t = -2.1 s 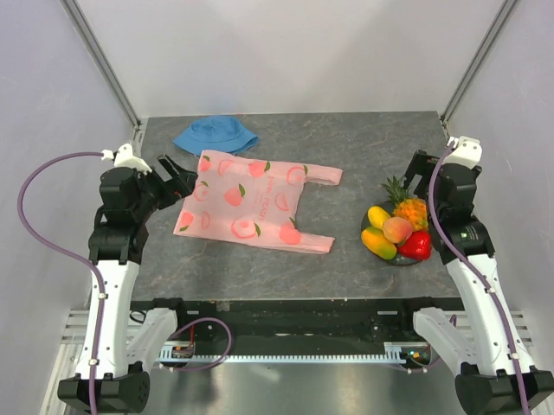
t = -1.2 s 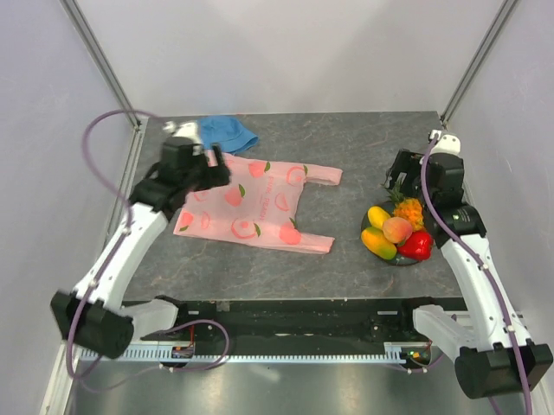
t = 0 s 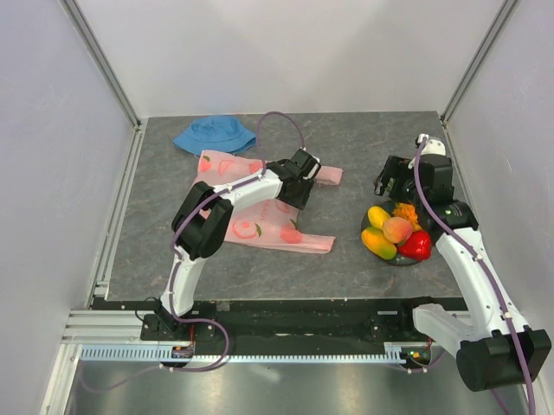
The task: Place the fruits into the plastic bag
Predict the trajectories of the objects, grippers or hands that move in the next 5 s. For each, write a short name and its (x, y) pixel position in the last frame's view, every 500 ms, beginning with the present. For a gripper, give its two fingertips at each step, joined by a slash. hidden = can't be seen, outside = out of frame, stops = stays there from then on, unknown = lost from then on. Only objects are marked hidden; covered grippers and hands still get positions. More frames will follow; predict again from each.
pink plastic bag: (248, 204) (256, 205) (258, 202) (259, 191) (262, 193) (261, 194) (265, 199) (268, 212) (270, 214) (270, 216) (283, 207)
robot's left gripper: (291, 203)/(301, 207) (296, 207)/(296, 207) (302, 189)/(302, 189) (294, 178)/(294, 178) (292, 178)/(292, 178) (295, 181)/(295, 181) (298, 183)/(298, 183) (295, 185)/(300, 183) (298, 183)/(309, 181) (291, 175)/(305, 172) (295, 173)/(295, 173)
robot's right gripper: (375, 181)/(402, 186) (374, 185)/(401, 190) (362, 175)/(387, 179) (317, 163)/(336, 167) (304, 170)/(318, 180) (311, 165)/(323, 177) (304, 174)/(311, 180) (305, 174)/(305, 174) (301, 175)/(301, 175) (297, 176)/(297, 176) (308, 175)/(308, 175)

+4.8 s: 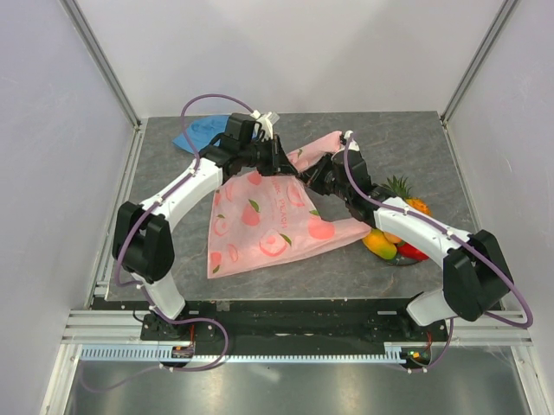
pink plastic bag: (270, 216) (304, 190) (310, 183) (286, 190) (266, 190) (267, 190) (273, 187) (278, 183) (289, 175) (314, 148) (298, 167)
robot's left gripper: (297, 173)/(297, 173) (279, 166)/(279, 166) (271, 164)/(271, 164) (274, 158)/(274, 158) (277, 154)/(277, 154) (279, 152)/(279, 152) (284, 168)/(300, 166) (281, 165)/(301, 162) (291, 170)/(291, 170) (265, 164)/(265, 164) (273, 156)/(273, 156)
robot's right gripper: (298, 176)/(298, 176) (352, 160)/(352, 160) (362, 146)/(362, 147) (324, 174)/(345, 177) (299, 196)/(317, 203) (294, 203)/(294, 203) (302, 172)/(302, 172) (293, 183)/(293, 183) (305, 179)/(305, 179) (367, 168)/(367, 168) (360, 148)/(379, 160)

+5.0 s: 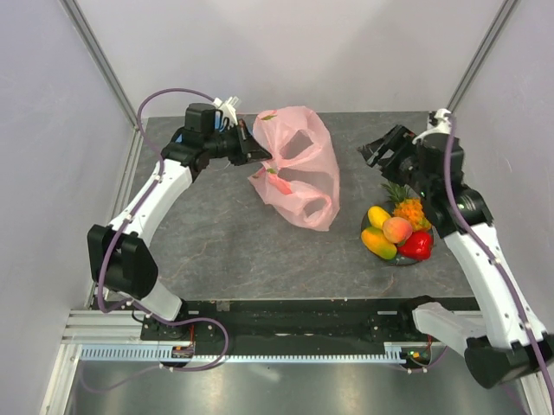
pink plastic bag: (299, 167) (281, 180) (278, 187) (279, 186) (278, 187) (278, 188) (278, 188) (281, 189) (285, 191) (284, 192) (292, 195)
peach: (397, 230) (397, 230) (397, 230) (397, 230) (397, 229) (394, 228) (392, 224) (383, 210) (345, 201) (327, 203) hidden
robot's left gripper: (272, 156)/(272, 156) (283, 156)/(283, 156) (282, 164)/(282, 164) (282, 164)/(282, 164) (282, 166)/(282, 166) (281, 166)/(281, 166) (282, 167)/(282, 167) (283, 167)/(283, 167) (291, 170)/(291, 170) (293, 169)/(293, 169) (303, 173)/(303, 173)
robot's right gripper: (359, 148)/(379, 160) (317, 160)/(342, 161) (379, 183)/(408, 195) (388, 218)/(417, 234) (385, 217)/(409, 234) (384, 218)/(406, 234) (386, 218)/(405, 233) (381, 208)/(401, 223) (338, 190)/(356, 200) (315, 205)/(334, 214) (295, 197)/(313, 206)

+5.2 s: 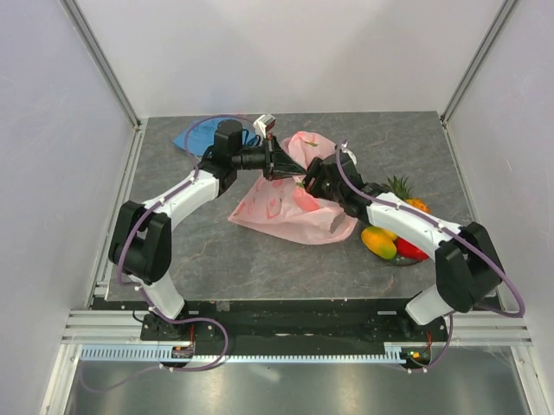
pink plastic bag: (296, 196) (291, 198) (292, 196) (285, 196) (279, 198) stops
orange-green mango: (378, 243) (378, 243) (378, 243) (378, 243) (378, 243) (378, 243) (378, 243) (378, 243) (378, 243) (377, 241) (361, 229)
robot's left gripper: (306, 173)/(306, 173) (312, 170)/(312, 170) (294, 169)/(294, 169) (293, 174)/(293, 174) (290, 180)/(290, 180) stops
robot's right gripper: (293, 186)/(310, 196) (283, 189)/(299, 198) (291, 187)/(312, 195) (306, 187)/(329, 194) (354, 177)/(380, 188) (354, 219)/(382, 219) (360, 232)/(388, 227) (360, 237)/(386, 230) (361, 238)/(384, 231) (363, 238)/(383, 232) (349, 223)/(369, 219)

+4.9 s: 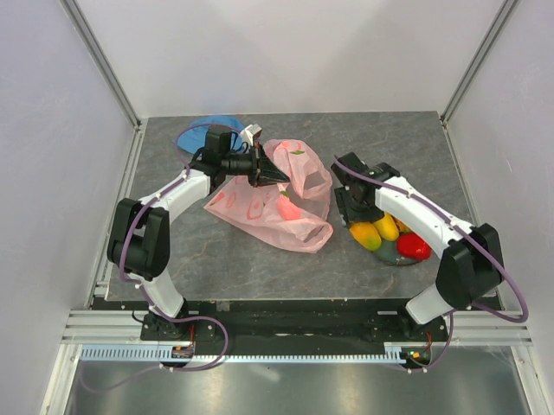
orange-green mango: (364, 233) (346, 204) (311, 215) (294, 219) hidden hidden (297, 200) (295, 199) (292, 199) stops
robot's right gripper: (350, 226)/(370, 222) (336, 193)/(356, 193) (298, 208)/(317, 205) (282, 215)/(300, 212) (298, 197)/(315, 201) (293, 196)/(308, 202) (290, 192)/(310, 198) (298, 190)/(321, 192) (299, 190)/(321, 185) (288, 191)/(307, 183) (296, 190)/(296, 190)

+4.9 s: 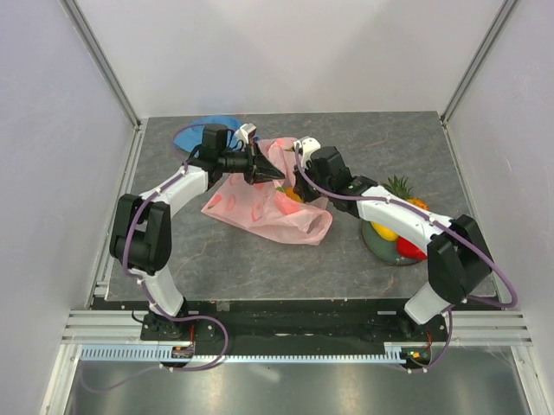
pink plastic bag: (273, 195) (269, 188) (275, 190) (279, 190) (279, 188) (279, 188) (280, 188) (280, 188) (280, 188) (283, 179) (286, 210)
robot's left gripper: (284, 176)/(284, 176) (289, 164)/(289, 164) (302, 177)/(311, 174) (252, 160)/(272, 162) (263, 227)/(281, 231) (280, 255)/(298, 258) (281, 250)/(299, 254) (278, 251)/(294, 255) (284, 250)/(284, 250) (270, 189)/(270, 189) (243, 135)/(243, 135)
robot's right gripper: (295, 190)/(295, 190) (309, 194)/(309, 194) (323, 202)/(323, 202) (314, 199)/(314, 199) (302, 199)/(302, 199) (304, 202)/(304, 202) (306, 204)/(306, 204) (305, 205)/(305, 205) (307, 206)/(307, 206) (319, 160)/(319, 160) (324, 137)/(324, 137)

